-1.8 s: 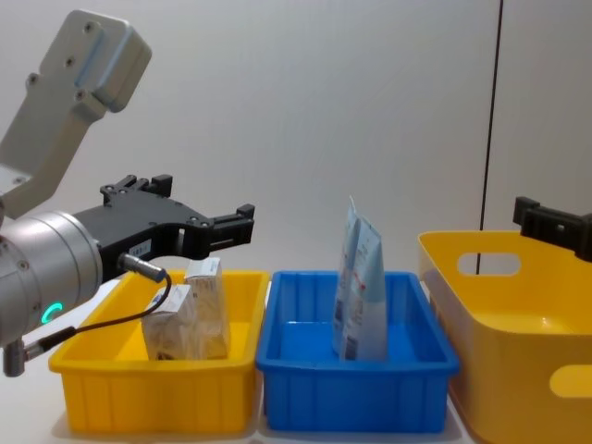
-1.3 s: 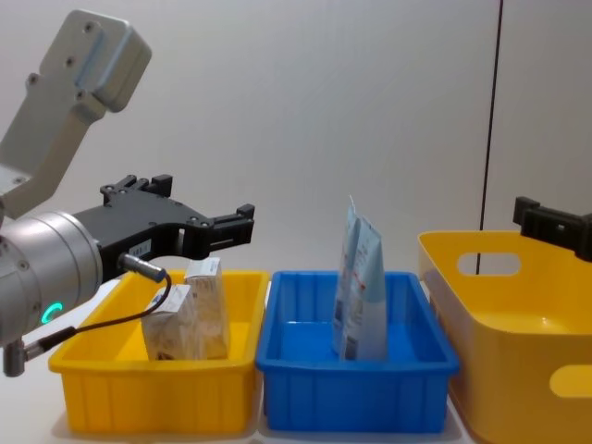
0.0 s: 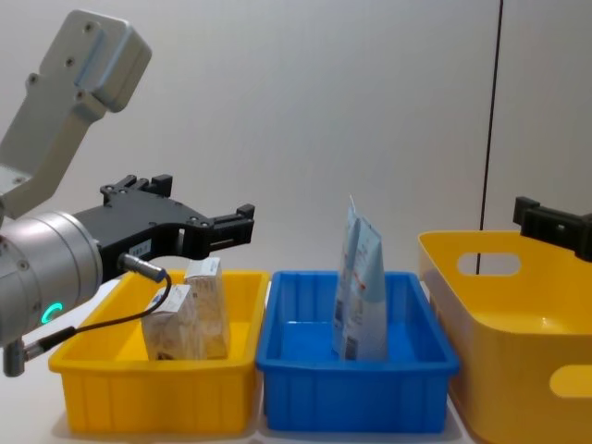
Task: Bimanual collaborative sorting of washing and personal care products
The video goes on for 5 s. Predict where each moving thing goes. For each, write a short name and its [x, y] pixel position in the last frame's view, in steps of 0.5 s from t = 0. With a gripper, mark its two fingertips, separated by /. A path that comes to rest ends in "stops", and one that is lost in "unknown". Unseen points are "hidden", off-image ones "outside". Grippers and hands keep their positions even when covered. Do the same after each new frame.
left gripper: [166, 184]/[250, 223] [166, 184]/[250, 223] [166, 184]/[250, 223] [154, 217]/[239, 248] [142, 250]/[228, 273] [132, 277]/[218, 295] [127, 290]/[212, 306] [121, 297]/[205, 311] [116, 304]/[202, 310] [113, 306]/[199, 305] [119, 309]/[196, 309]

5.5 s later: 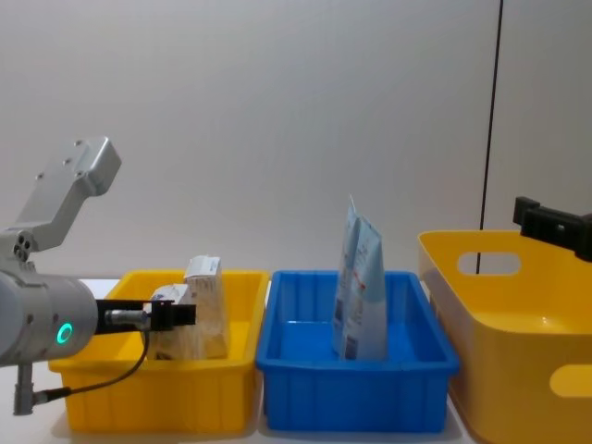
white leaf-patterned box: [173, 337] [170, 335] [174, 322] [187, 264] [215, 215] [253, 186] [299, 198] [354, 233] [389, 259] [403, 269] [410, 273]
left gripper: [128, 312]/[192, 314] [145, 312]/[183, 315] [149, 299]/[183, 302] [165, 236]/[195, 243] [193, 181]/[222, 191] [230, 146]/[258, 160] [273, 151]/[301, 169] [321, 174]/[351, 198] [353, 191]/[383, 221] [365, 197]/[396, 230] [371, 199]/[403, 234]

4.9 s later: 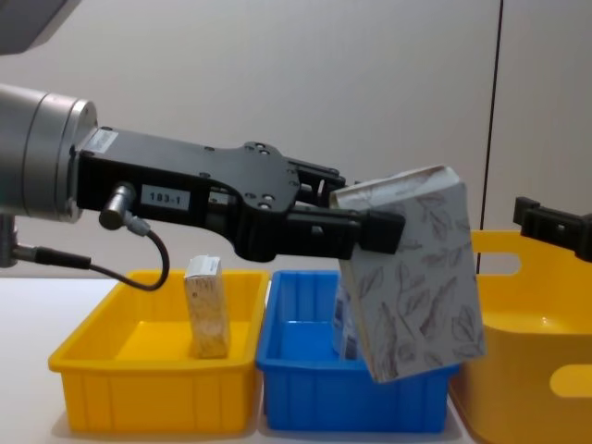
right gripper: [518, 211]/[590, 186] [516, 210]/[590, 188] [512, 207]/[589, 191] [530, 207]/[586, 180] [540, 211]/[577, 175] [537, 220]/[558, 181] [524, 239]/[533, 197] [506, 264]/[504, 220] [479, 287]/[478, 232] [456, 304]/[458, 242] [439, 310]/[445, 248]

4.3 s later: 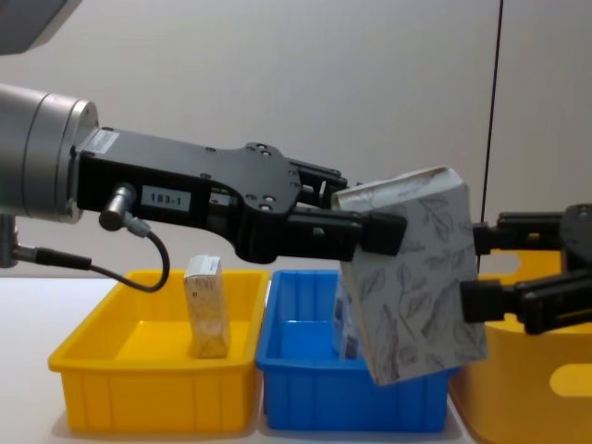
white leaf-patterned box: [412, 275] [412, 275] [412, 275] [412, 274] [412, 271] [413, 267] [437, 265] [486, 253] [535, 219] [568, 189] [585, 179]
left gripper: [373, 201]/[404, 236] [373, 201]/[404, 236] [373, 201]/[404, 236] [373, 199]/[405, 237] [374, 196]/[407, 239] [377, 191]/[411, 251] [375, 185]/[411, 251] [352, 172]/[395, 227] [324, 177]/[375, 224] [306, 197]/[362, 243] [295, 216]/[355, 264]
right gripper: [463, 302]/[462, 240] [446, 308]/[450, 245] [429, 314]/[438, 251] [420, 311]/[432, 259] [419, 304]/[431, 266] [420, 298]/[431, 266] [444, 297]/[455, 266] [494, 285]/[504, 256] [536, 249]/[548, 227] [562, 216]/[573, 201] [577, 201]/[587, 190]

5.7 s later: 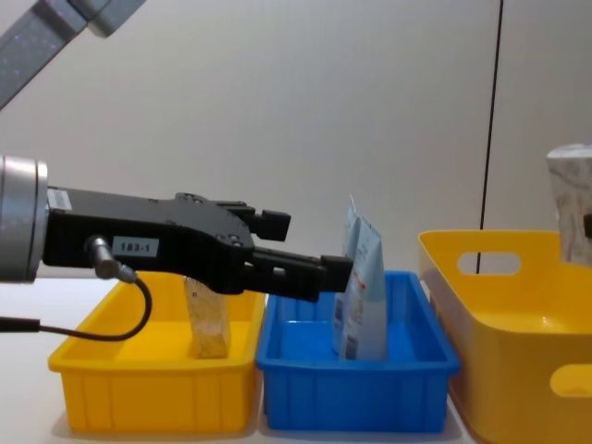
white leaf-patterned box: [590, 207] [590, 222] [586, 268] [579, 364] [574, 382] stops
right gripper: [585, 226]/[590, 216] [579, 239]/[590, 229] [570, 249]/[590, 236] [558, 255]/[590, 235] [549, 257]/[590, 235] [499, 231]/[565, 211] [448, 204]/[528, 187] [407, 202]/[487, 187] [373, 212]/[452, 198] [350, 235]/[427, 218] [338, 251]/[413, 232]

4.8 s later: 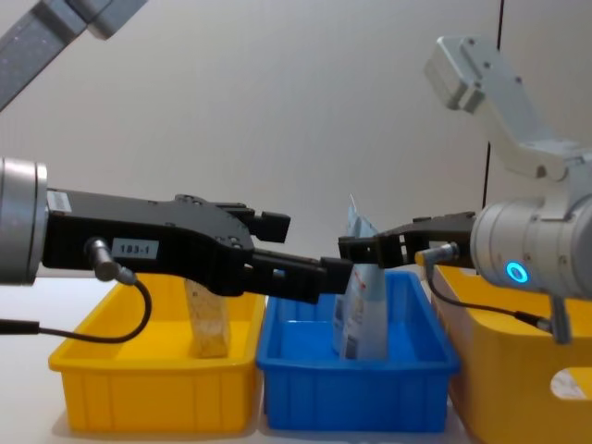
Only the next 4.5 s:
light blue and white tube: [364, 306] [364, 306] [364, 306] [370, 307] [375, 307] [374, 283] [380, 246] [419, 153] [492, 86] [549, 118]
right gripper: [340, 248]/[416, 229] [334, 255]/[409, 235] [337, 260]/[402, 242] [350, 259]/[392, 247] [364, 259]/[381, 252] [370, 229]/[388, 223] [384, 186]/[402, 182] [433, 94]/[450, 92] [512, 27]/[529, 27] [568, 56]/[581, 55]

